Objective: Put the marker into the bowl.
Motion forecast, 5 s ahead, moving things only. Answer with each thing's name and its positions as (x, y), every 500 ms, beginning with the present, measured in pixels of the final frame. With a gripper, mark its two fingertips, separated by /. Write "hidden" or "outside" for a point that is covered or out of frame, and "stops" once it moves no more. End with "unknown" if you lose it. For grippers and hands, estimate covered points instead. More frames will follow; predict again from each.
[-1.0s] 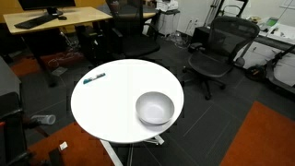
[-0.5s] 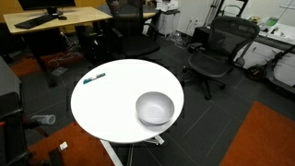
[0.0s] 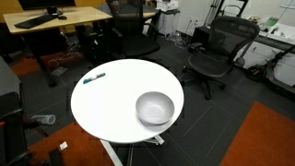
gripper: outside (10, 48)/(6, 36) (38, 58)/(33, 48) (59, 66)/(52, 57) (74, 68)/(67, 60) (84, 71)/(77, 64) (88, 75)/(82, 69) (92, 77)/(86, 71) (95, 78)/(89, 73) (95, 78)/(93, 76) (96, 77)/(95, 76)

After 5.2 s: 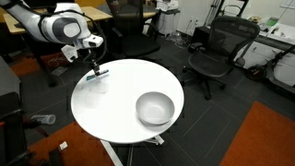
teal marker: (97, 75) (108, 64) (121, 61) (131, 64) (140, 72) (149, 79) (151, 89) (153, 101) (154, 112) stops
gripper: (98, 74)/(97, 73) (108, 64)/(108, 63) (120, 60)/(119, 58) (134, 62)/(134, 61) (145, 68)/(144, 66) (149, 79)/(150, 77) (151, 90)/(151, 88) (153, 98)/(154, 95) (154, 102)/(156, 92) (155, 89)/(156, 74) (141, 69)/(137, 55)

